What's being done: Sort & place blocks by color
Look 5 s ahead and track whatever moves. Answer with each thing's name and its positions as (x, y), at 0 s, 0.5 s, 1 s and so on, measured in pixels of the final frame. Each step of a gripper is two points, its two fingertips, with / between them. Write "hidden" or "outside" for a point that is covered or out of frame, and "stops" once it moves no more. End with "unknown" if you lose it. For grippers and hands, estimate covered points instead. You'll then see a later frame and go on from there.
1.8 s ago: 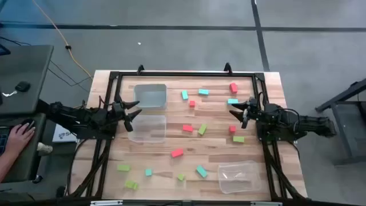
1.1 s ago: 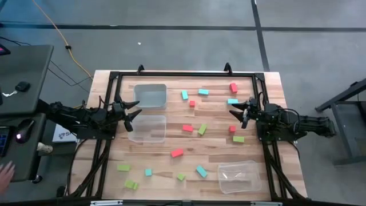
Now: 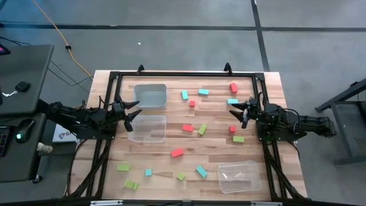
robot's right gripper: (229, 111)/(231, 105) (229, 111)/(231, 105) (229, 111)/(231, 105) (229, 111)/(231, 105) (229, 111)/(231, 105) (229, 110)/(231, 105) (230, 107)/(232, 105) (232, 102)/(234, 100) (238, 93)/(239, 91) (241, 85)/(245, 81) (235, 91)/(241, 86)

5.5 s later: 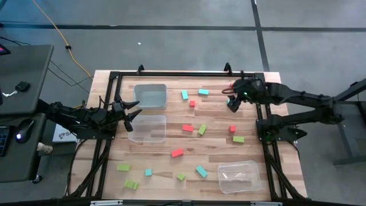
blue rectangular block: (233, 102) (233, 102) (233, 102) (233, 102) (233, 102) (233, 102) (233, 102) (226, 101) (220, 101) hidden hidden
robot's right gripper: (228, 96)/(233, 90) (228, 103)/(231, 96) (230, 104)/(231, 97) (231, 105)/(232, 97) (229, 102)/(230, 96) (230, 105)/(231, 98) (231, 104)/(232, 101) (229, 105)/(231, 102) (213, 99)/(214, 96) (206, 96)/(208, 93) (213, 114)/(215, 110)

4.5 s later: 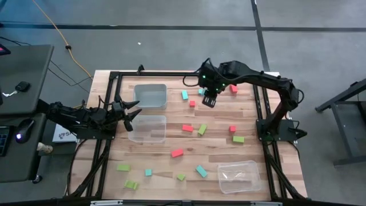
robot's left gripper: (140, 104)/(142, 109) (140, 104)/(142, 109) (140, 104)/(142, 109) (140, 104)/(142, 109) (140, 104)/(142, 109) (140, 104)/(142, 109) (140, 104)/(142, 109) (140, 104)/(142, 109) (140, 104)/(142, 109) (137, 98)/(138, 102) (133, 93)/(135, 97)
robot's right gripper: (206, 96)/(208, 93) (213, 114)/(215, 110) (225, 136)/(227, 133) (231, 158)/(232, 154) (234, 174)/(235, 170) (236, 176)/(238, 173) (232, 181)/(234, 179) (234, 178)/(237, 176) (232, 180)/(237, 175) (230, 178)/(235, 174) (219, 161)/(224, 158)

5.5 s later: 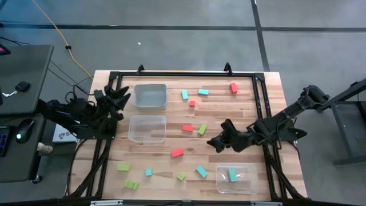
robot's left gripper: (129, 89)/(131, 93) (141, 91)/(144, 96) (159, 102)/(162, 109) (172, 120)/(174, 126) (175, 132)/(178, 139) (178, 141)/(181, 149) (177, 147)/(180, 154) stops
robot's right gripper: (207, 142)/(211, 139) (197, 127)/(200, 124) (202, 113)/(204, 108) (215, 100)/(217, 95) (216, 105)/(218, 99) stops

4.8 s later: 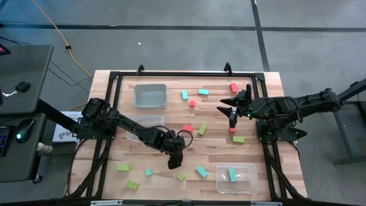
robot's left gripper: (179, 148)/(181, 156) (180, 150)/(181, 158) (180, 152)/(181, 156) (181, 153)/(181, 154) (183, 136)/(183, 137) (172, 105)/(172, 106) (160, 87)/(161, 87) (154, 91)/(154, 92) (152, 95)/(153, 96) (154, 99)/(154, 100) (154, 99)/(155, 100)
robot's right gripper: (217, 107)/(220, 101) (217, 108)/(220, 101) (217, 108)/(220, 101) (217, 108)/(220, 101) (217, 108)/(220, 101) (217, 107)/(220, 101) (217, 102)/(221, 97) (218, 96)/(222, 92) (219, 91)/(223, 88) (220, 87)/(225, 85) (220, 87)/(225, 85)

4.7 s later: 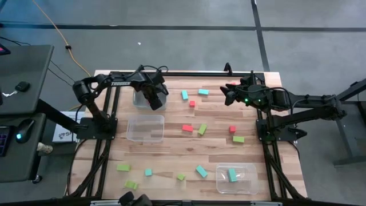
robot's left gripper: (154, 100)/(154, 100) (154, 98)/(156, 101) (155, 96)/(156, 99) (157, 91)/(159, 94) (161, 88)/(163, 92) (152, 85)/(155, 89) (144, 85)/(146, 88) (141, 83)/(144, 86) stops
robot's right gripper: (220, 87)/(225, 85) (220, 87)/(225, 85) (220, 88)/(225, 85) (219, 97)/(224, 94) (218, 97)/(223, 91) (214, 91)/(218, 83) (207, 96)/(208, 86) (210, 114)/(207, 106) (208, 123)/(204, 115) (205, 129)/(200, 122) (206, 129)/(200, 123)

